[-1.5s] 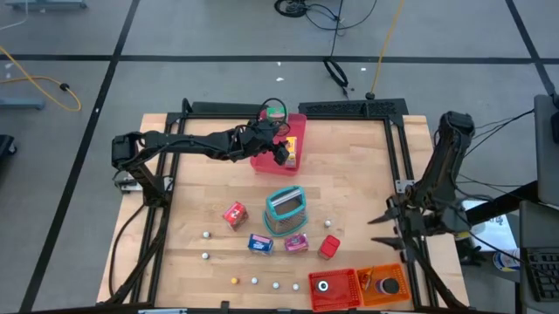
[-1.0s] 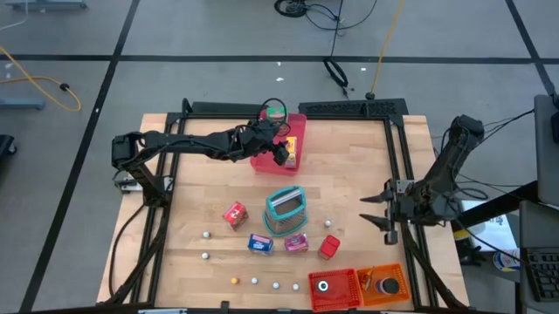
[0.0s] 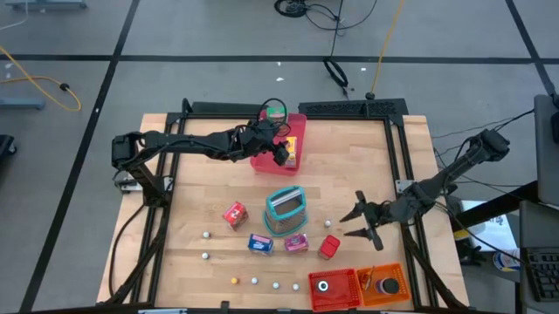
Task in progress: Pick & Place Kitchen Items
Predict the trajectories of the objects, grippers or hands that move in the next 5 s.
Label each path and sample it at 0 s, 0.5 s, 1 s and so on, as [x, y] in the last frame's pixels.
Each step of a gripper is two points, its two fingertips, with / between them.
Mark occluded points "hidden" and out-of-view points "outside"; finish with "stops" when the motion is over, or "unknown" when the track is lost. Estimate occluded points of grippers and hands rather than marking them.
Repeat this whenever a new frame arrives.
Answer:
robot's right gripper: [343, 234]/[340, 222] [344, 239]/[340, 228] [343, 244]/[337, 232] [338, 246]/[329, 229] [337, 245]/[326, 229] [340, 247]/[329, 232] [339, 250]/[328, 236] [337, 249]/[326, 236] [339, 245]/[328, 231] stops

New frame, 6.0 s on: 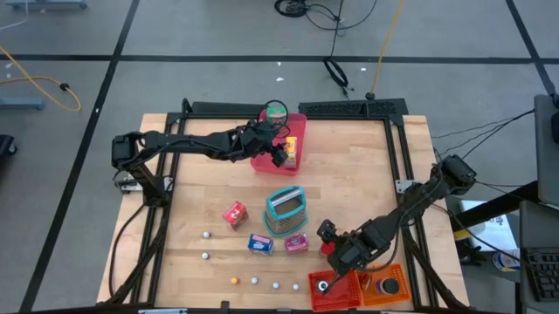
red-lidded spice jar: [328, 249] [327, 249] [327, 249] [335, 243] [346, 237] [362, 247] [378, 257] [390, 266] [389, 274] stops
robot's right gripper: [338, 251]/[325, 240] [335, 250]/[323, 239] [334, 246]/[326, 237] [341, 242]/[334, 232] [354, 241]/[351, 228] [373, 252]/[372, 239] [386, 263]/[387, 249] [396, 273]/[397, 260] [393, 279]/[395, 267] stops

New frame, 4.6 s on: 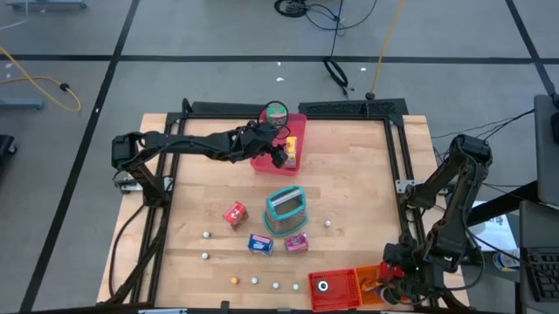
robot's right gripper: [390, 282]/[392, 265] [391, 282]/[392, 266] [391, 283]/[391, 267] [386, 270]/[388, 255] [376, 262]/[378, 242] [353, 234]/[357, 212] [337, 225]/[341, 206] [334, 230]/[333, 213] [331, 222]/[333, 205] [325, 228]/[326, 212] [324, 228]/[325, 214]

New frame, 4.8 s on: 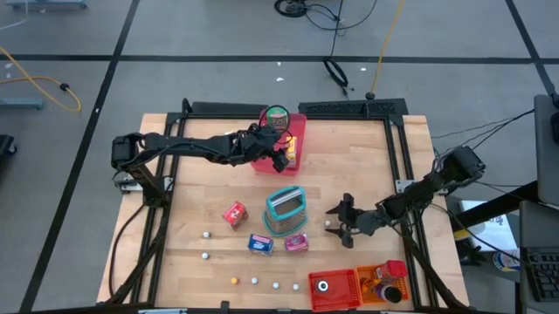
small white-capped bottle: [328, 224] [328, 224] [328, 227] [330, 233] [334, 251] [335, 271] [336, 278] [336, 280] [336, 283] [335, 289] [338, 291]
robot's right gripper: [324, 229]/[326, 213] [324, 228]/[325, 219] [324, 225]/[324, 222] [326, 234]/[326, 231] [331, 256]/[329, 253] [334, 274]/[333, 271] [334, 284]/[332, 280] [333, 282]/[332, 277] [333, 282]/[331, 277] [333, 282]/[330, 274] [334, 284]/[330, 272]

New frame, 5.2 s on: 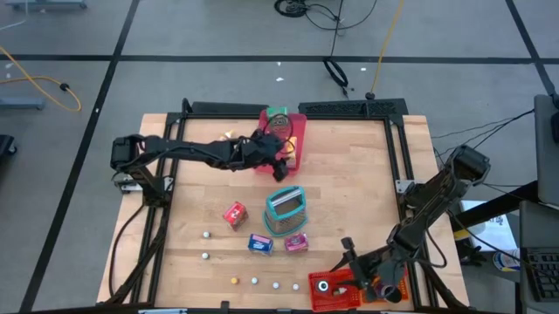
pink box: [296, 243] [296, 243] [296, 243] [296, 243] [293, 243] [290, 242] [286, 242] [285, 243] [284, 244] [283, 245] [280, 248]
robot's left gripper: [283, 146]/[290, 158] [282, 145]/[290, 159] [280, 161]/[285, 177] [278, 187]/[280, 205] stops
robot's right gripper: [334, 283]/[330, 272] [328, 269]/[325, 258] [326, 261]/[323, 250] [317, 248]/[316, 237] [307, 251]/[306, 240] [299, 246]/[298, 236] [295, 236]/[295, 230] [296, 238]/[295, 237] [295, 244]/[294, 237] [293, 243]/[292, 233] [291, 242]/[291, 230]

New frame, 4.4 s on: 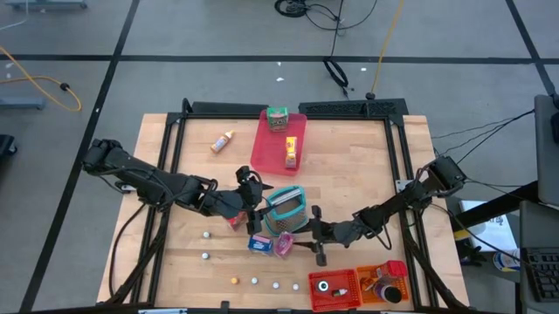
teal box grater: [285, 211] [284, 211] [283, 210] [282, 210] [277, 212] [268, 216] [265, 216] stops
pink box: [284, 245] [280, 248] [277, 251] [273, 254] [274, 255] stops
red carton: [236, 215] [236, 215] [235, 215] [235, 215] [232, 218] [227, 221] hidden hidden hidden [223, 221] [223, 221]
robot's left gripper: [274, 187]/[278, 204] [274, 187]/[278, 204] [273, 186]/[277, 204] [273, 187]/[277, 204] [273, 202]/[275, 220] [261, 223]/[264, 242] [259, 199]/[266, 216] [258, 206]/[264, 222] [255, 226]/[258, 244] [255, 243]/[256, 260] [253, 245]/[252, 263]
robot's right gripper: [293, 242]/[292, 233] [292, 241]/[291, 230] [284, 250]/[283, 238] [282, 244]/[282, 243] [284, 246]/[283, 243] [286, 254]/[284, 247] stops

